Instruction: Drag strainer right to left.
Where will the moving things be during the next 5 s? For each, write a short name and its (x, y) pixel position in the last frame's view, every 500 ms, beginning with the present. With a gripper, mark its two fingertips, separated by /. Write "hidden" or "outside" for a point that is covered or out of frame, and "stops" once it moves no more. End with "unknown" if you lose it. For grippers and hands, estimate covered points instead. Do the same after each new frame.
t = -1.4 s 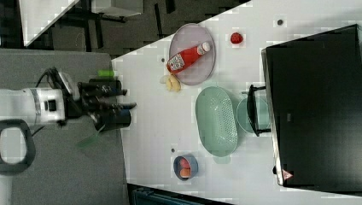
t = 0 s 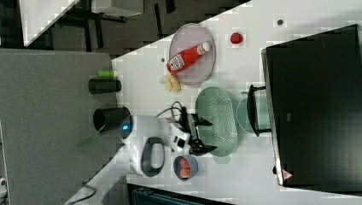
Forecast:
green oval strainer: (217, 121) (216, 120) (212, 121) (206, 124) (194, 126) (183, 128) (173, 128) (165, 128) (157, 127) (153, 127) (150, 126)
black robot gripper: (213, 124)/(218, 147) (211, 113)/(216, 135) (208, 108)/(213, 130) (203, 112)/(208, 133) (193, 114)/(196, 135) (183, 116)/(184, 136) (172, 115)/(173, 134) (165, 115)/(165, 134) (158, 115)/(158, 134) (155, 116)/(155, 134) (139, 110)/(143, 130)

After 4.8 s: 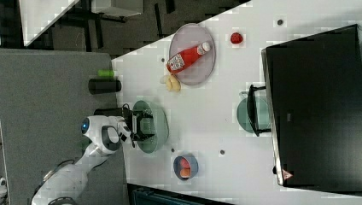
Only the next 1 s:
black robot gripper: (153, 117)/(154, 135) (118, 100)/(125, 123) (90, 87)/(102, 114)

